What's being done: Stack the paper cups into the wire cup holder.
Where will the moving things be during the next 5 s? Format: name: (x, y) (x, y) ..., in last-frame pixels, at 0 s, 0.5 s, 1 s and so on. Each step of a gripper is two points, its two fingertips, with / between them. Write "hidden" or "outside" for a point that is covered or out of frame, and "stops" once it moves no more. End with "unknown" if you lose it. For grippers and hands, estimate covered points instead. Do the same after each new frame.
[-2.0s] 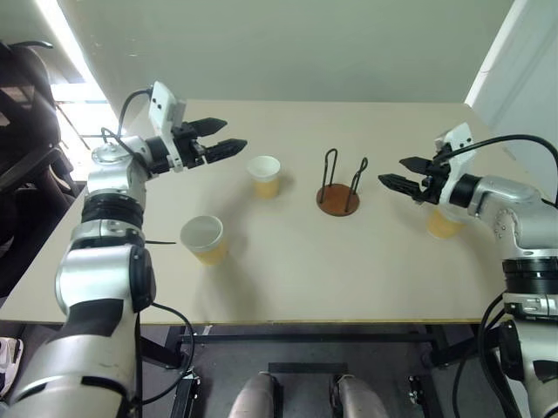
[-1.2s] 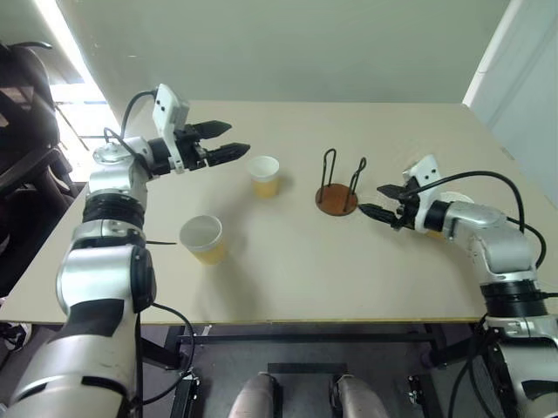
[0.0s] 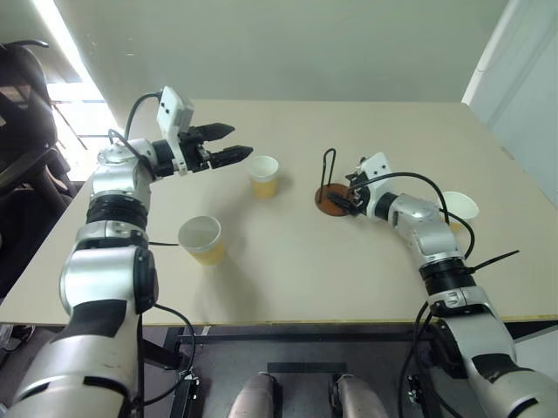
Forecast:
wire cup holder with wooden base: (338, 187) (337, 189) (333, 197) (329, 209) (326, 213) (321, 216) (323, 221) stops
left gripper: (235, 129)/(254, 149) (236, 129)/(254, 149) (239, 138)/(255, 160) (244, 155)/(255, 178) (247, 161)/(256, 185) (247, 161)/(256, 185) (247, 162)/(256, 185) (248, 157)/(258, 182) (241, 141)/(251, 172) (247, 154)/(254, 184) (243, 155)/(249, 185)
right gripper: (345, 176)/(327, 195) (335, 186)/(331, 193) (333, 194)/(329, 199) (330, 204)/(327, 210) (327, 208)/(324, 213) (322, 210)/(319, 216) (328, 211)/(324, 227) (349, 203)/(344, 226) (370, 177)/(362, 200) (368, 150)/(363, 180) (373, 157)/(369, 186)

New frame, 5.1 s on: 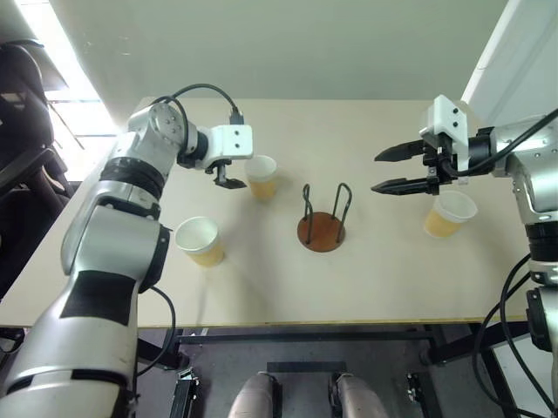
yellow and white paper cup: (263, 176) (263, 176) (263, 176) (263, 176) (262, 176) (257, 172) (259, 160) (289, 152) (317, 145) (333, 151) (337, 160)
left gripper: (242, 155)/(248, 185) (247, 160)/(250, 190) (252, 165)/(254, 196) (255, 171)/(255, 202) (260, 169)/(261, 195) (260, 174)/(260, 180) (265, 166)/(265, 174) (291, 156)/(293, 165) (317, 148)/(320, 159) (333, 153)/(335, 166) (336, 162)/(338, 174)
right gripper: (374, 159)/(371, 188) (375, 161)/(372, 190) (376, 162)/(372, 191) (375, 162)/(371, 191) (375, 162)/(370, 191) (376, 158)/(372, 188) (396, 142)/(391, 174) (397, 149)/(397, 181) (399, 155)/(403, 188) (405, 158)/(409, 191) (415, 162)/(419, 195)

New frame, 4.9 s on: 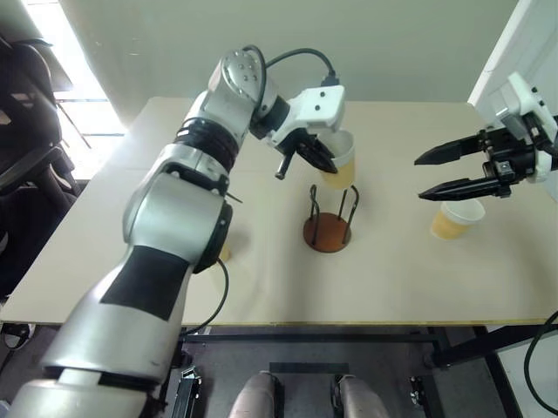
yellow and white paper cup: (337, 159) (339, 171) (330, 178) (327, 188) (330, 214) (330, 214) (327, 214) stops
yellow and white paper cup: (458, 216) (459, 217) (459, 217) (459, 217) (459, 217) (459, 217) (457, 216) (453, 214) (453, 211) (450, 200) (409, 158)
left gripper: (336, 160)/(337, 172) (338, 172)/(339, 184) (330, 179)/(330, 190) (328, 181)/(325, 197) (331, 159)/(317, 194) (301, 85)/(306, 120) (292, 108)/(297, 138) (288, 116)/(292, 146) (281, 141)/(284, 170) (280, 163)/(276, 195) (268, 172)/(264, 204)
right gripper: (414, 163)/(418, 196) (422, 157)/(426, 190) (424, 152)/(427, 185) (425, 151)/(428, 185) (427, 155)/(429, 188) (436, 167)/(433, 197) (459, 203)/(459, 231) (463, 210)/(464, 232) (454, 218)/(453, 226) (452, 208)/(450, 216) (414, 171)/(414, 179)

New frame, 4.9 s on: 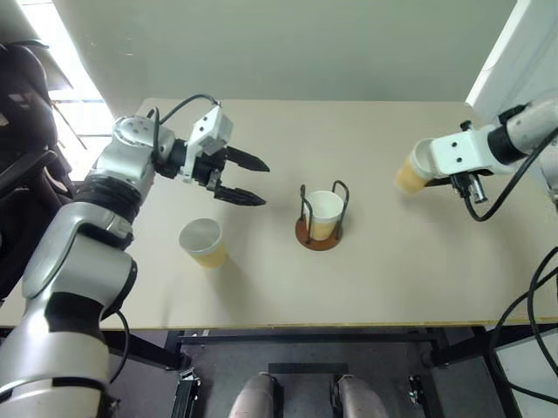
yellow and white paper cup: (324, 213) (324, 213) (324, 213) (323, 215) (321, 218) (320, 218) (317, 218) (315, 219) (312, 216) stops
yellow and white paper cup: (420, 165) (365, 129) (345, 164) (332, 186) (324, 199) (320, 211) (318, 211) (316, 212) stops
yellow and white paper cup: (203, 242) (203, 242) (203, 242) (203, 242) (203, 242) (201, 243) (196, 244) (194, 245) stops
left gripper: (269, 170)/(266, 203) (261, 179)/(258, 210) (262, 178)/(259, 209) (262, 178)/(260, 208) (261, 178)/(259, 208) (247, 168)/(245, 200) (216, 141)/(213, 178) (189, 180)/(171, 219) (171, 222)/(142, 259) (181, 237)/(152, 271) (186, 237)/(158, 270)
right gripper: (425, 178)/(425, 185) (370, 145)/(371, 154) (352, 177)/(354, 186) (339, 197)/(342, 206) (331, 200)/(341, 214) (334, 186)/(349, 210) (350, 159)/(358, 187) (368, 148)/(372, 178) (374, 152)/(379, 180) (373, 158)/(379, 186) (365, 159)/(373, 188)

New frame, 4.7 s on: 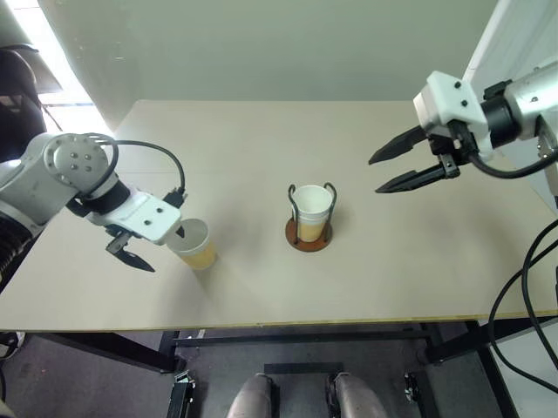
wire cup holder with wooden base: (310, 219) (310, 219) (310, 219) (310, 219) (312, 220) (315, 221) (317, 222) (318, 222) stops
yellow and white paper cup: (311, 216) (311, 216) (311, 216) (311, 216) (313, 216) (316, 217) (318, 218) (320, 219) stops
yellow and white paper cup: (312, 210) (312, 210) (312, 210) (312, 210) (313, 210) (316, 211) (318, 211) (321, 212) stops
yellow and white paper cup: (192, 243) (191, 243) (190, 244) (188, 245) (204, 219) (235, 175) (272, 147) (301, 135) (308, 139) (317, 150) (319, 160)
left gripper: (184, 238)/(155, 271) (187, 237)/(159, 269) (190, 236)/(163, 267) (190, 239)/(170, 262) (204, 223)/(196, 235) (236, 185)/(232, 193) (272, 159)/(268, 168) (299, 149)/(295, 157) (305, 152)/(302, 161) (312, 163)/(309, 172) (313, 172)/(309, 181)
right gripper: (368, 163)/(375, 192) (363, 157)/(371, 186) (359, 151)/(367, 181) (359, 150)/(367, 180) (362, 153)/(371, 183) (375, 149)/(381, 178) (401, 143)/(405, 170) (422, 142)/(425, 168) (422, 138)/(424, 164) stops

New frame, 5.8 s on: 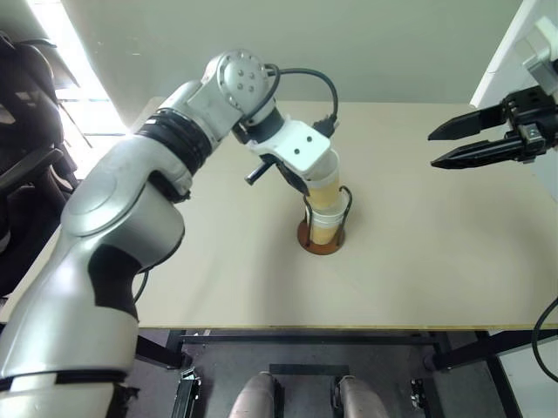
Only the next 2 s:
yellow and white paper cup: (321, 177) (323, 185) (330, 208) stops
left gripper: (314, 187)/(310, 196) (316, 194)/(312, 203) (338, 185)/(314, 210) (336, 47)/(352, 91) (279, 117)/(302, 142)
right gripper: (428, 138)/(431, 164) (427, 144)/(430, 169) (428, 148)/(431, 173) (435, 126)/(426, 145) (409, 146)/(396, 158)

